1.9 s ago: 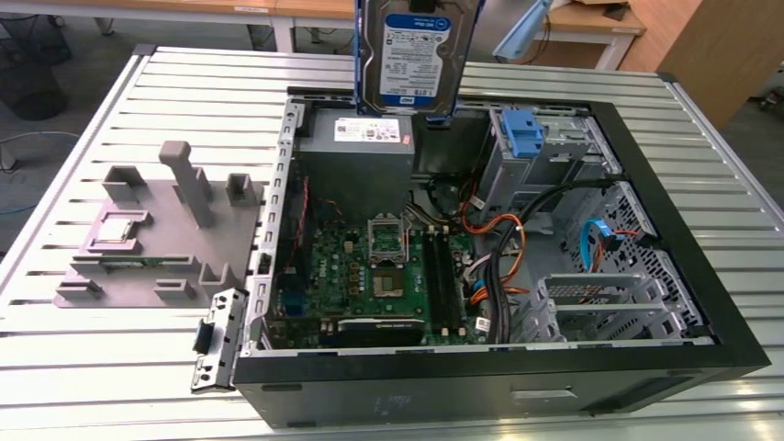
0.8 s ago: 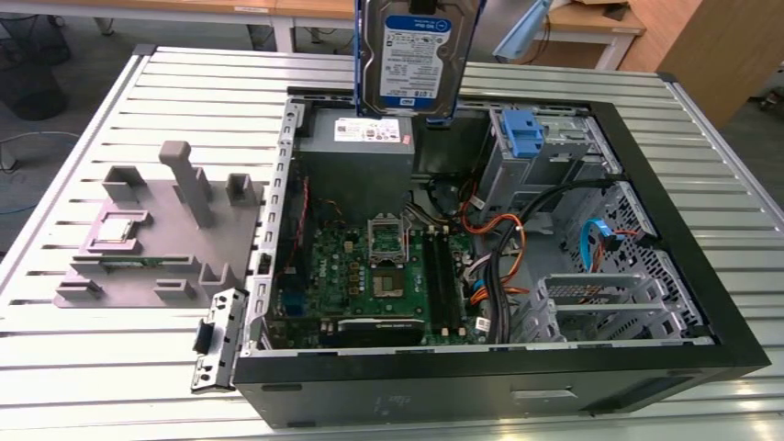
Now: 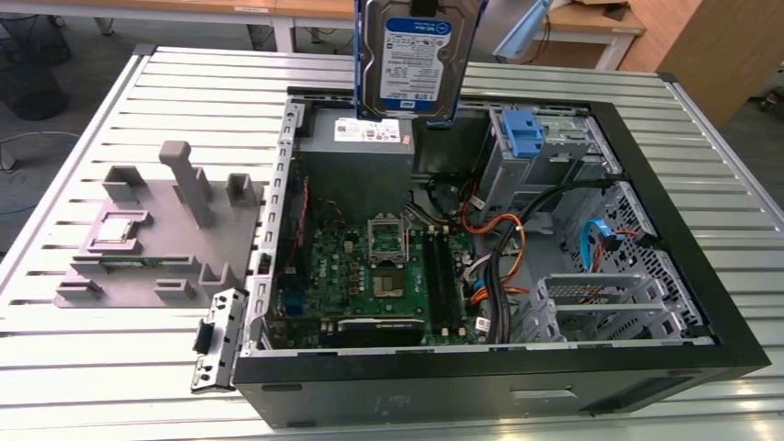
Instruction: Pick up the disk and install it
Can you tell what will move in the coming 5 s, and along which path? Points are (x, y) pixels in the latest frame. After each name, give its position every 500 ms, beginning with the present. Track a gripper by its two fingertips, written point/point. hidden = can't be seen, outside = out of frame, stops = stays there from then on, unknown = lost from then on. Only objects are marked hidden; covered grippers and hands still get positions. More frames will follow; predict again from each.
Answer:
hard disk in blue caddy: (416, 54) (417, 57) (418, 60) (419, 64) (419, 67) (420, 74) (422, 80) (423, 86) (424, 92) (425, 99) (427, 105)
gripper: outside/(419, 14) (418, 1)/(420, 16) (419, 4)/(420, 20) (420, 8)/(421, 24) (420, 13)/(422, 30) (422, 19)/(423, 36) (423, 25)/(424, 43) (424, 31)/(426, 49) (425, 38)/(427, 57) (426, 45)/(428, 65) (428, 52)/(430, 73)

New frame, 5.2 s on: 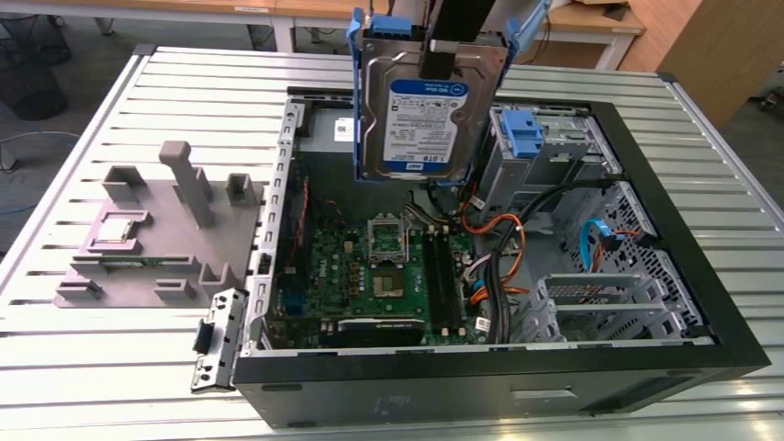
hard disk in blue caddy: (428, 107) (429, 114) (431, 122) (432, 129) (434, 134) (435, 141) (437, 150) (438, 156) stops
gripper: (428, 55)/(431, 76) (430, 62)/(432, 84) (431, 69)/(433, 92) (432, 76)/(435, 99) (433, 82)/(436, 106) (434, 88)/(437, 112) (436, 99)/(439, 125) (438, 105)/(441, 132) (438, 108)/(441, 135) stops

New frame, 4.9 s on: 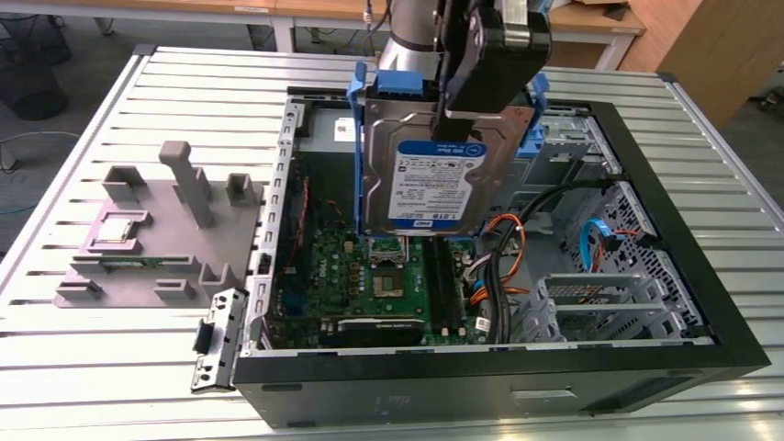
hard disk in blue caddy: (441, 159) (449, 160) (459, 160) (472, 160) (482, 160) (489, 160) (490, 160) (494, 160) (501, 160) (508, 160) (514, 160)
gripper: (441, 109)/(445, 136) (450, 109)/(453, 136) (461, 109)/(466, 136) (473, 110)/(478, 136) (485, 110)/(491, 137) (490, 110)/(496, 137) (490, 110)/(496, 137) (493, 110)/(499, 137) (499, 110)/(506, 137) (509, 111)/(516, 137) (519, 111)/(527, 138)

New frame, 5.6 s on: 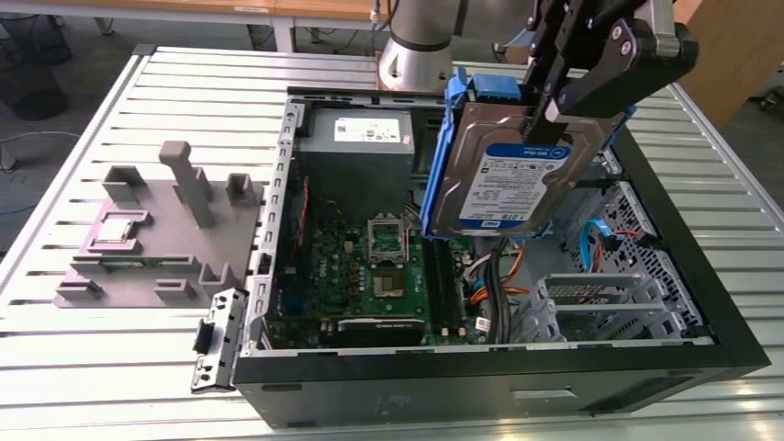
hard disk in blue caddy: (521, 160) (524, 160) (526, 160) (528, 160) (529, 160) (530, 161) (530, 162) (531, 163) (531, 164) stops
gripper: (524, 111)/(532, 138) (526, 111)/(534, 138) (531, 111)/(539, 138) (532, 111)/(540, 138) (533, 112)/(541, 138) (534, 112)/(542, 138) (534, 113)/(543, 140) (535, 115)/(543, 142) (535, 116)/(544, 143) (537, 117)/(546, 144) (542, 119)/(551, 146)

